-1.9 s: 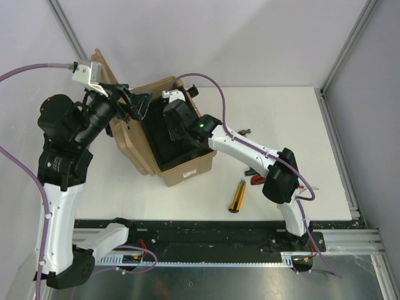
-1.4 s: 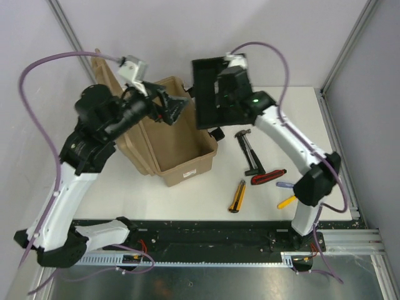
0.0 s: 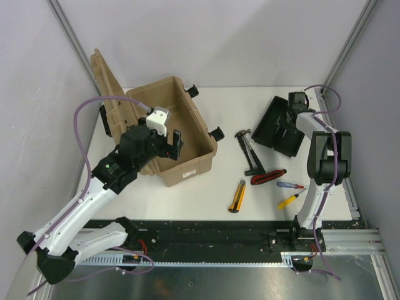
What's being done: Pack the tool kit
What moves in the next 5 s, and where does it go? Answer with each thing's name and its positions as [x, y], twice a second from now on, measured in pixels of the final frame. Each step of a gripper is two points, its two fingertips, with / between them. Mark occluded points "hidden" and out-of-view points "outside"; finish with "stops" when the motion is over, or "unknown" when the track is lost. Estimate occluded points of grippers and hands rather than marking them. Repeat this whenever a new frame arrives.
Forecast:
claw hammer: [251, 150] [251, 150] [251, 150] [251, 150] [247, 148] [247, 146] [247, 144] [242, 148] [236, 157] [238, 149] [240, 141]
robot's left gripper: [160, 133]/[182, 141] [151, 130]/[173, 139] [158, 120]/[179, 131] [151, 99]/[176, 109] [98, 102]/[127, 95] [95, 108]/[121, 100] [106, 102]/[120, 100] [120, 97]/[134, 96] [110, 100]/[129, 99] [102, 100]/[127, 98] [99, 99]/[125, 96]
robot's right gripper: [281, 125]/[289, 129] [277, 120]/[292, 126] [251, 130]/[267, 132] [248, 154]/[260, 156] [247, 157]/[250, 157] [247, 155]/[250, 156] [249, 143]/[252, 143] [242, 153]/[245, 153] [236, 163]/[238, 163] [232, 164]/[239, 164] [236, 163]/[238, 163]

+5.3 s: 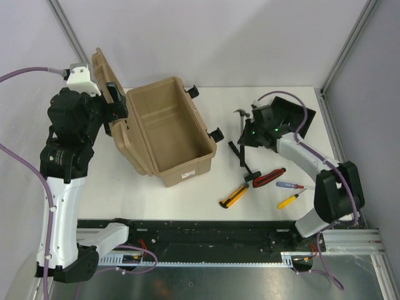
claw hammer: [242, 136] [215, 136] [189, 136] [176, 137] [178, 139] stops
black mallet: [244, 162] [244, 162] [244, 162] [244, 162] [244, 162] [244, 162] [244, 162] [244, 162] [245, 161] [243, 157] [213, 139]
robot's left gripper: [96, 99]/[123, 96] [93, 99]/[121, 95] [90, 100]/[118, 95] [90, 100]/[118, 95] stops
robot's right gripper: [240, 143]/[242, 143] [214, 105]/[216, 105] [171, 128]/[172, 127] [180, 143]/[181, 143] [180, 146]/[189, 143] [172, 117]/[189, 112] [238, 125]/[255, 126] [243, 161]/[256, 161] [245, 165]/[248, 165] [247, 162]/[247, 162] [247, 110]/[247, 110]

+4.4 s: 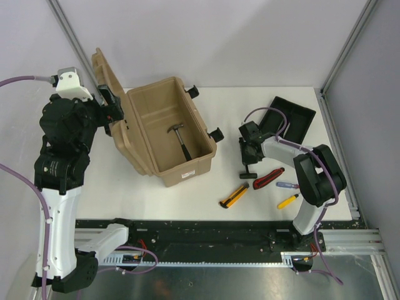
black tool tray: [284, 126] [284, 126] [284, 126] [284, 126] [284, 126] [284, 126] [284, 126] [284, 126] [283, 126] [271, 124] [234, 121]
black mallet: [246, 159] [216, 141] [187, 123] [173, 137] [177, 150] stops
robot's right gripper: [246, 163]/[246, 163] [250, 116]/[250, 116] [191, 113]/[191, 113] [175, 140]/[175, 140] [179, 153]/[183, 151] [177, 125]/[189, 122] [248, 92]/[269, 98] [280, 114]/[295, 121] [280, 126]/[289, 130] [280, 126]/[285, 128] [262, 93]/[268, 95]

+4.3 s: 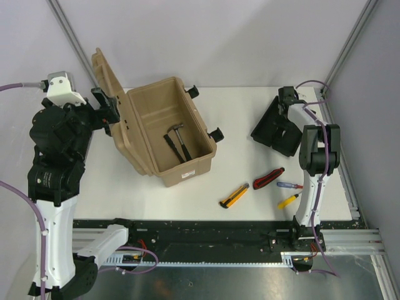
black tool tray: [283, 126] [246, 122] [209, 118] [178, 117] [176, 129] [175, 135] stops
robot's right gripper: [280, 127]/[286, 129] [275, 110]/[280, 112] [217, 92]/[224, 92] [175, 120]/[181, 118] [172, 131]/[179, 129] [172, 137]/[177, 135] [171, 137]/[177, 135] [172, 136]/[177, 134] [173, 137]/[178, 134] [173, 137]/[179, 135] [171, 139]/[183, 133]

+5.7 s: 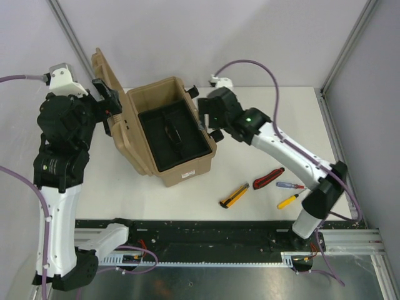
red utility knife: [269, 178] [269, 178] [269, 178] [269, 178] [265, 172] [231, 120] [185, 125] [188, 133] stops
robot's left gripper: [87, 99]/[114, 90] [88, 97]/[115, 88] [85, 97]/[112, 88] [85, 97]/[112, 88] [83, 98]/[111, 89] [82, 98]/[109, 89] [80, 99]/[108, 90] [82, 99]/[110, 90] [73, 98]/[102, 89] [75, 97]/[104, 90] [86, 94]/[114, 89]
robot's right gripper: [201, 120]/[221, 117] [260, 153]/[277, 162] [266, 169]/[278, 183] [263, 174]/[272, 185] [263, 174]/[266, 177] [224, 113]/[230, 114] [181, 125]/[187, 122] [186, 133]/[192, 130] [187, 136]/[193, 133] [185, 131]/[197, 126] [236, 129]/[254, 135]

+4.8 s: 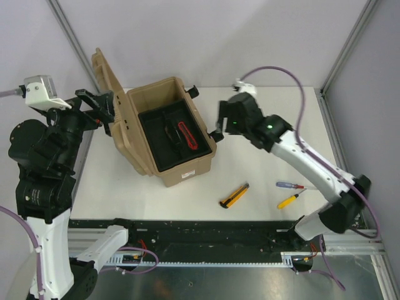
yellow utility knife: [234, 196] [234, 196] [235, 195] [236, 193] [234, 186] [217, 149] [197, 118] [187, 132] [189, 136] stops
robot's left gripper: [82, 95]/[111, 90] [90, 93]/[118, 89] [91, 96]/[119, 92] [86, 92]/[116, 88] [82, 92]/[113, 87] [81, 92]/[112, 88] stops
robot's right gripper: [218, 124]/[236, 124] [240, 167]/[257, 172] [233, 190]/[250, 195] [234, 194]/[239, 196] [238, 187]/[243, 188] [232, 133]/[238, 134] [195, 115]/[200, 113] [184, 128]/[188, 125] [184, 133]/[191, 130] [199, 122]/[216, 121] [274, 156]/[287, 166]

